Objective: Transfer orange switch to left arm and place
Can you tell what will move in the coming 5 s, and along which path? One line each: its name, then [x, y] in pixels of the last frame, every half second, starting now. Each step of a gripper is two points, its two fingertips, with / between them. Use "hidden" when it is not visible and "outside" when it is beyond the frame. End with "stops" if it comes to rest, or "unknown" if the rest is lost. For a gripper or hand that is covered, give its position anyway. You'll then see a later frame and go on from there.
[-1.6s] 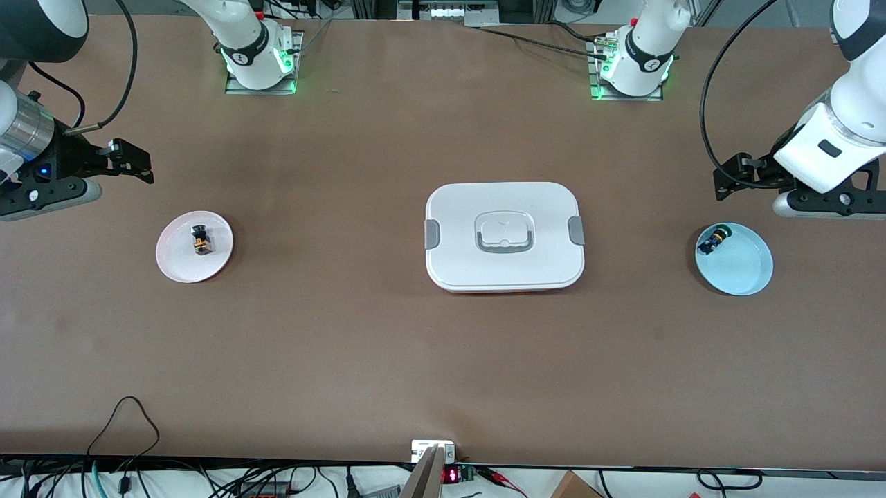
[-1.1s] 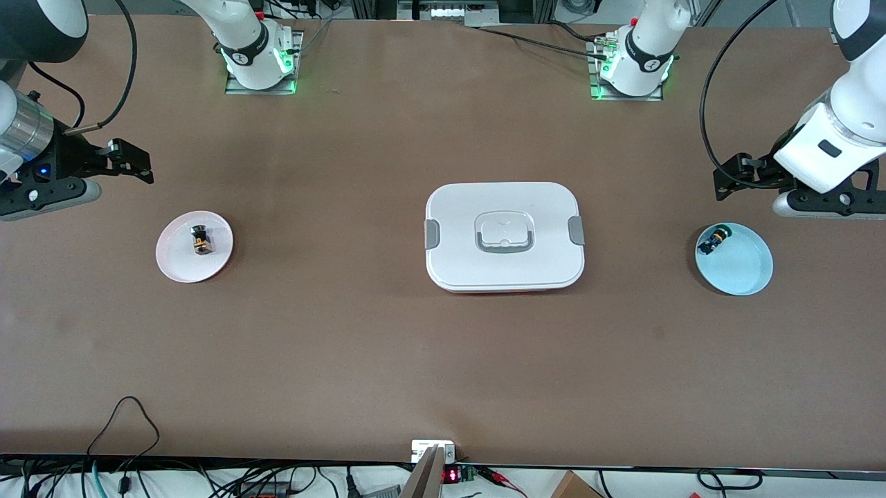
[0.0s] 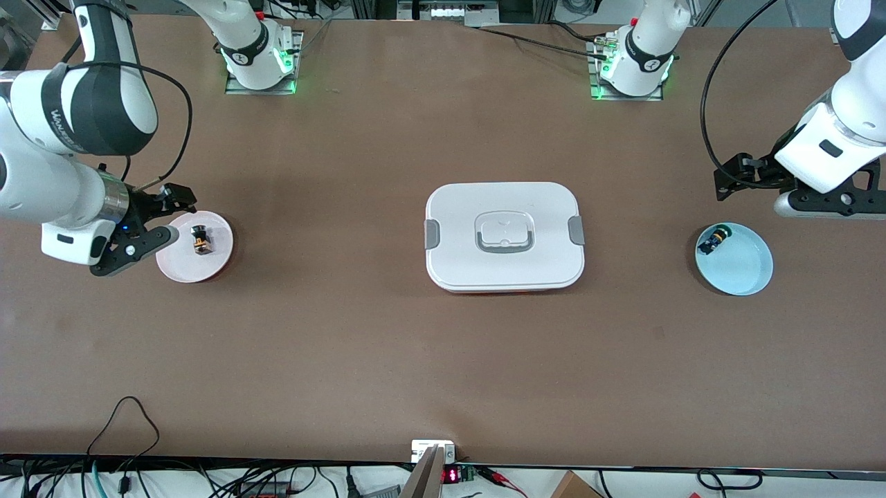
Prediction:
robot's right gripper: [147, 232]/[189, 209] [141, 256]/[158, 214] [168, 266]/[166, 225] [197, 265]/[189, 230] [206, 259]/[193, 227] stops

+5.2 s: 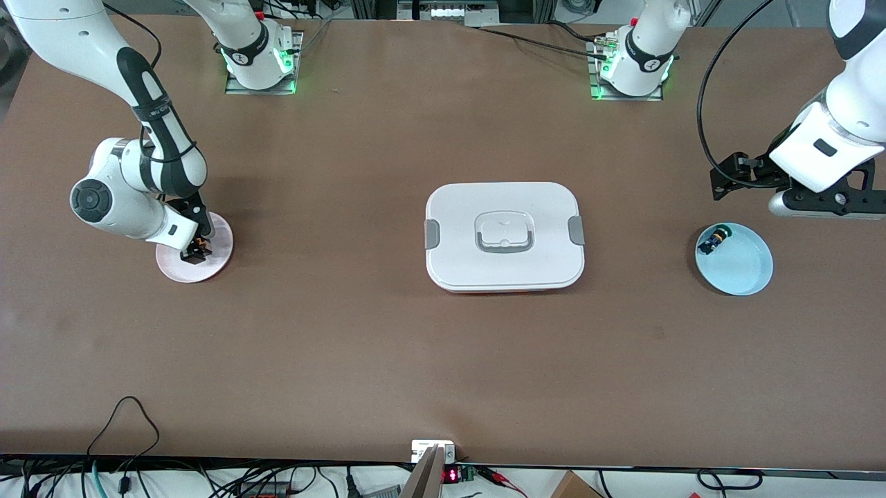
orange and black switch: [201, 239] [201, 239] [201, 239] [200, 242] [222, 242] [296, 225] [395, 202] [468, 188] [499, 198] [523, 205] [526, 207]
robot's left gripper: [717, 195]/[775, 197] [716, 195]/[774, 197] [716, 195]/[774, 197] [716, 195]/[774, 197] [716, 195]/[774, 197] [703, 193]/[758, 197] [682, 193]/[731, 199] [636, 184]/[667, 191] [609, 182]/[617, 189] [564, 196]/[564, 202] [548, 197]/[540, 203]
robot's right gripper: [205, 253]/[195, 223] [205, 253]/[196, 223] [206, 252]/[196, 224] [207, 255]/[200, 231] [213, 258]/[204, 232] [303, 239]/[300, 208] [400, 214]/[396, 178] [482, 196]/[481, 153] [499, 220]/[501, 177] [530, 223]/[536, 179] [533, 226]/[539, 182]

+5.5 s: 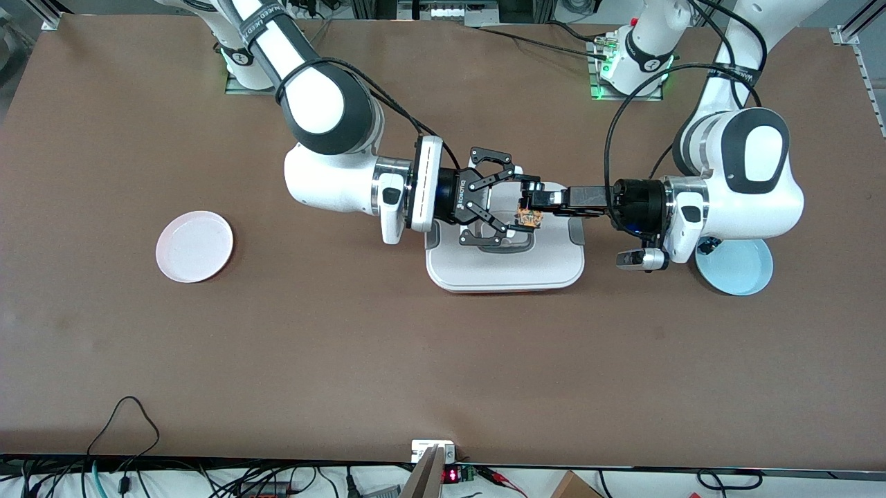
orange and black switch: [529, 209] [528, 209] [527, 209] [532, 210] [579, 225] [644, 239] [702, 250] hidden [734, 268] stops
robot's left gripper: [535, 199]/[531, 205] [532, 201]/[530, 204] [532, 200]/[529, 204] [535, 202]/[533, 206] [581, 218]/[587, 225] [643, 233]/[656, 241] [712, 244]/[722, 255] [737, 260]/[741, 273] [744, 260]/[746, 273] [735, 258]/[737, 281] [757, 238]/[763, 278]
robot's right gripper: [534, 227]/[539, 182] [534, 227]/[539, 183] [531, 230]/[537, 181] [521, 241]/[529, 182] [455, 255]/[454, 192] [357, 244]/[343, 184] [273, 221]/[253, 163] [215, 192]/[192, 133] [160, 150]/[152, 85] [116, 148]/[139, 95] [105, 210]/[145, 169]

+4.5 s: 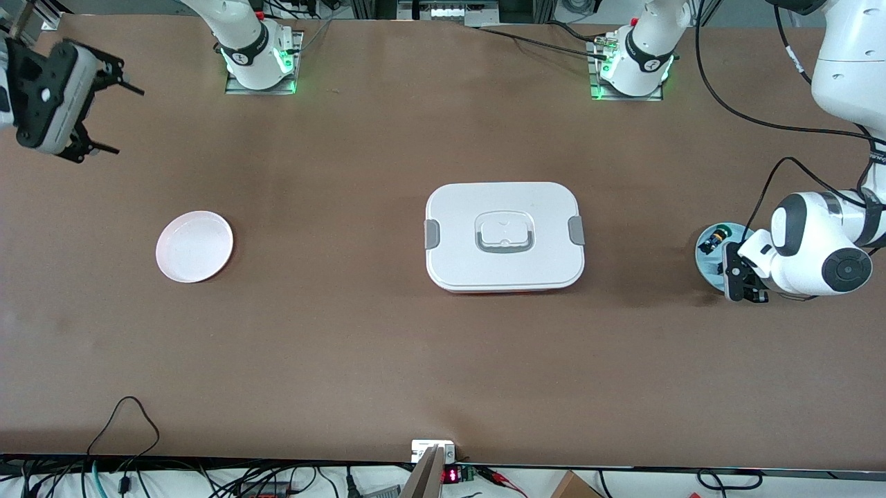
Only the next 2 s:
robot's left gripper: [735, 258]/[737, 282] [759, 237]/[765, 277] [751, 209]/[779, 245] [728, 187]/[780, 204] [745, 189]/[800, 190]
robot's right gripper: [115, 150]/[139, 97] [104, 211]/[146, 171] [102, 214]/[156, 191] [115, 194]/[168, 181] [108, 188]/[162, 177]

